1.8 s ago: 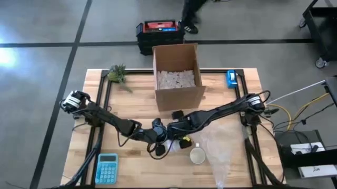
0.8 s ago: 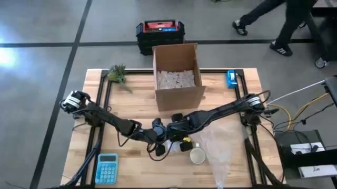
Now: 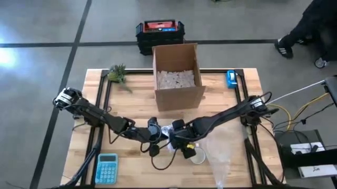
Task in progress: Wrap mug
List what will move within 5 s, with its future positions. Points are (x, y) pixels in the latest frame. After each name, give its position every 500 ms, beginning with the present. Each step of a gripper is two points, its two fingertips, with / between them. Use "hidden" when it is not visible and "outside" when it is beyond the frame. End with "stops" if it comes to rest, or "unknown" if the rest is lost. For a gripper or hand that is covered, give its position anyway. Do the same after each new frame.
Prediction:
bubble-wrapped bundle: (172, 137) (172, 135) (178, 125) (175, 89) (176, 63) (178, 74) (181, 77) stops
right gripper: (170, 132)/(174, 143) (169, 133)/(172, 140) (176, 125)/(179, 132) (178, 89)/(179, 95) (176, 59)/(179, 65) (174, 67)/(179, 71) (173, 67)/(182, 72) (177, 66)/(184, 71) (183, 89)/(188, 96) (190, 113)/(193, 120) (192, 128)/(193, 134)

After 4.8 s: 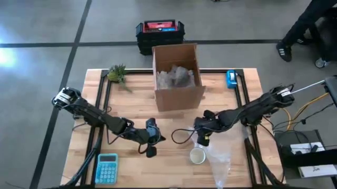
clear bubble wrap sheet: (216, 147) (216, 147) (215, 148) (214, 148) (214, 148) (209, 142) (199, 131) (190, 120) (179, 117) (177, 119) (168, 130)
left gripper: (166, 139)/(166, 140) (166, 139)/(166, 140) (166, 139)/(166, 140) (166, 139)/(166, 140) (166, 139)/(166, 140) (166, 138)/(166, 140) (167, 138)/(167, 140) (168, 138)/(168, 140) (157, 129)/(161, 134) (164, 120)/(168, 126) (160, 126)/(161, 128)
right gripper: (194, 128)/(195, 135) (189, 129)/(190, 134) (186, 129)/(187, 133) (198, 139)/(199, 144) (210, 153)/(212, 158) (210, 147)/(213, 151) (206, 129)/(207, 132) (202, 111)/(202, 113) (193, 109)/(193, 111) (192, 114)/(192, 117) (186, 125)/(186, 128)

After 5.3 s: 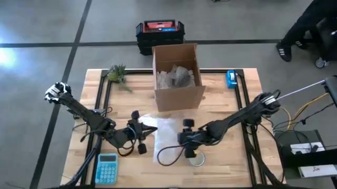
clear bubble wrap sheet: (164, 136) (157, 145) (157, 147) (157, 147) (158, 146) (159, 145) (161, 145) (164, 143) (166, 141) stops
left gripper: (157, 128)/(157, 129) (143, 148)/(143, 149) (142, 155)/(142, 157) (143, 149)/(144, 152) (137, 146)/(138, 148) (139, 144)/(140, 146) (145, 145)/(146, 147) (146, 146)/(147, 149) (142, 151)/(143, 153) (143, 150)/(144, 152) (145, 142)/(146, 144)
right gripper: (178, 134)/(178, 138) (170, 146)/(173, 151) (169, 129)/(171, 134) (174, 126)/(175, 131) (180, 124)/(181, 127) (178, 122)/(179, 125) (176, 123)/(177, 126) (177, 120)/(179, 122) (185, 114)/(186, 117) (184, 120)/(185, 123) (192, 126)/(193, 130)

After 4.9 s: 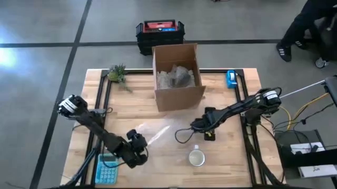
white mug: (197, 157) (197, 157) (197, 157) (197, 157) (197, 157) (197, 157) (197, 157) (197, 157) (197, 157) (197, 156) (191, 149)
left gripper: (146, 144)/(147, 145) (140, 137)/(142, 140) (141, 138)/(143, 142) (142, 139)/(143, 142) (142, 139)/(144, 142) (143, 139)/(144, 142) stops
right gripper: (191, 126)/(192, 129) (196, 128)/(197, 134) (194, 140)/(196, 147) (191, 145)/(195, 151) (190, 148)/(195, 153) (189, 149)/(195, 154) (189, 151)/(195, 156) (189, 153)/(194, 157) (190, 154)/(193, 157) (190, 154)/(192, 156) (185, 147)/(187, 149)

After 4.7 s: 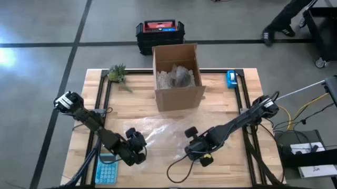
clear bubble wrap sheet: (168, 141) (168, 140) (168, 139) (167, 139) (167, 139) (170, 137) (179, 136) (186, 137) (186, 137) (181, 138) (176, 139)
white mug: (196, 155) (188, 145) (179, 135) (174, 130) (173, 131) (176, 132) (184, 134) (192, 135) (192, 135) (186, 136) (181, 137)
left gripper: (144, 141)/(145, 144) (144, 142)/(146, 144) (145, 142)/(146, 145) (145, 143)/(147, 146) (145, 144)/(147, 146) (143, 145)/(144, 147) (147, 138)/(149, 140) (151, 137)/(152, 139) (153, 137)/(154, 139) (150, 137)/(151, 139) (147, 136)/(148, 139)
right gripper: (190, 153)/(192, 155) (181, 143)/(184, 145) (173, 133)/(176, 135) (174, 128)/(177, 131) (189, 132)/(191, 138) (200, 145)/(202, 152) (209, 147)/(210, 150) (214, 145)/(215, 148) (212, 145)/(213, 148) (212, 142)/(213, 145) (211, 140)/(213, 143)

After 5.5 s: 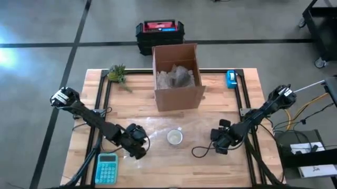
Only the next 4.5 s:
clear bubble wrap sheet: (171, 140) (164, 141) (159, 141) (156, 141) stops
left gripper: (143, 135)/(145, 139) (148, 136)/(149, 140) (153, 136)/(154, 140) (165, 131)/(165, 134) (171, 134)/(171, 137) (173, 136)/(173, 138) (173, 136)/(173, 138) (172, 136)/(172, 138) (172, 136)/(172, 138) (170, 134)/(170, 136)
right gripper: (211, 138)/(212, 140) (199, 136)/(199, 138) (186, 134)/(186, 136) (173, 134)/(173, 136) (170, 134)/(170, 136) (171, 132)/(172, 137) (182, 128)/(183, 135) (181, 128)/(182, 136) (175, 133)/(176, 139) (174, 133)/(175, 140)

